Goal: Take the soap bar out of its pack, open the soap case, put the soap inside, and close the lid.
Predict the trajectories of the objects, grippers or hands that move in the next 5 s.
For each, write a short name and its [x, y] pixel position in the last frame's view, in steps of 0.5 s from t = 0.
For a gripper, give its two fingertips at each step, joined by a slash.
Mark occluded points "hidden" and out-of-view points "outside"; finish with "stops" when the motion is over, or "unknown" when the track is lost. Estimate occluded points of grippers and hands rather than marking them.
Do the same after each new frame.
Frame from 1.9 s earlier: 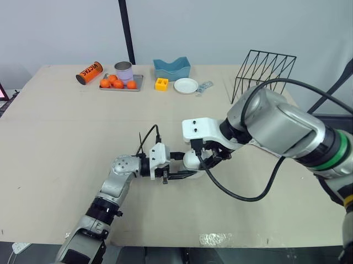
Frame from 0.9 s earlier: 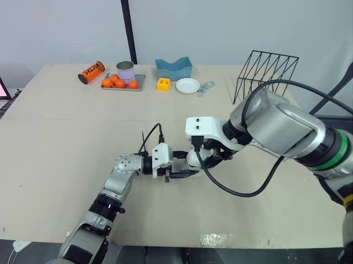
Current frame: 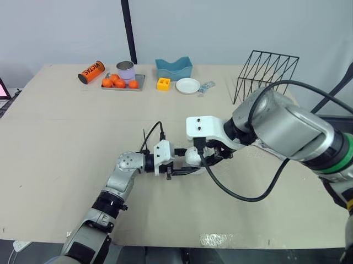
right gripper: [200, 166]/[199, 148] [202, 166]/[200, 148] [203, 165]/[201, 147] [203, 164]/[201, 147] [202, 170]/[200, 145] [203, 169]/[201, 143] [211, 168]/[207, 141] [227, 144]/[225, 125] [210, 163]/[208, 160] [198, 160]/[197, 157] [194, 162]/[193, 159]

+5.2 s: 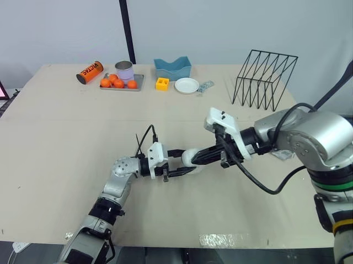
white soap case with red latch: [195, 161] [194, 161] [194, 161] [194, 163] [194, 165] [191, 165] [188, 165] [188, 165] [188, 165] [185, 164] [179, 161]
left gripper: [197, 167]/[194, 153] [196, 168]/[192, 154] [195, 168]/[191, 154] [194, 171]/[191, 156] [194, 173]/[191, 159] [192, 173]/[189, 158] [189, 173]/[186, 158] [189, 172]/[186, 158] [189, 172]/[186, 157] [186, 170]/[183, 156] [180, 166]/[177, 153]
right gripper: [192, 163]/[191, 160] [193, 160]/[192, 158] [194, 159]/[193, 156] [199, 163]/[198, 160] [204, 166]/[203, 163] [198, 156]/[197, 153] [189, 142]/[189, 140] [188, 146]/[188, 144] [187, 150]/[187, 148] [188, 151]/[189, 148] [193, 146]/[196, 142]

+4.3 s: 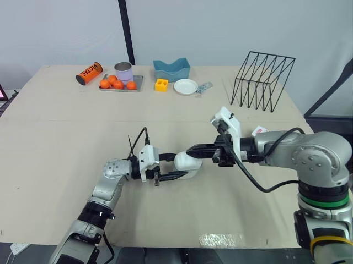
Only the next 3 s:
white soap case with red latch: [188, 165] [181, 162] [175, 159] [168, 156] [165, 160] [179, 157] [176, 161]
left gripper: [189, 172]/[186, 157] [182, 168]/[179, 154] [176, 163]/[173, 151] [169, 158]/[166, 148] [167, 158]/[164, 151] [183, 151]/[179, 147] [185, 153]/[181, 150]
right gripper: [186, 153]/[187, 151] [191, 148]/[193, 145] [196, 143]/[199, 139] [201, 137]/[206, 133] [210, 162]/[219, 141] [207, 170]/[216, 146] [202, 170]/[211, 146]

